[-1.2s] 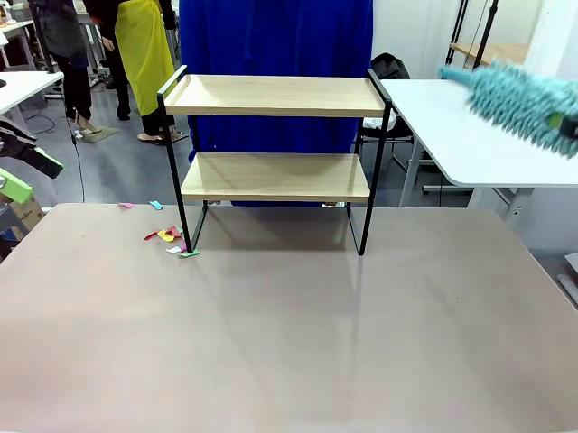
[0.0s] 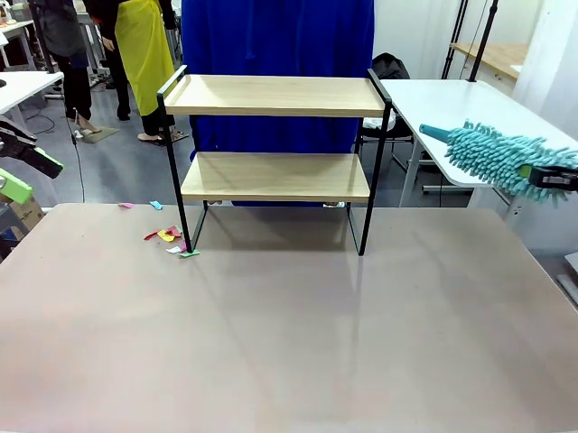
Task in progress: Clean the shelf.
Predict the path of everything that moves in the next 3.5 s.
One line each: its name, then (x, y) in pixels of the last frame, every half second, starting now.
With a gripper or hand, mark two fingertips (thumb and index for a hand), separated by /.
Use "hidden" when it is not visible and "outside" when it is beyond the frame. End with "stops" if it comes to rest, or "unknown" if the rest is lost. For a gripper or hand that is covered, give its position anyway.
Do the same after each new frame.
human hand: outside (425, 187)/(414, 205) (454, 129)/(437, 152) (462, 129)/(440, 147) (459, 125)/(438, 145) (458, 122)/(438, 143) (460, 123)/(441, 144) (461, 124)/(442, 145)
robot's right gripper: (529, 171)/(522, 171) (529, 171)/(522, 171) (528, 171)/(522, 171) (543, 171)/(513, 170) (542, 164)/(512, 162) outside outside outside

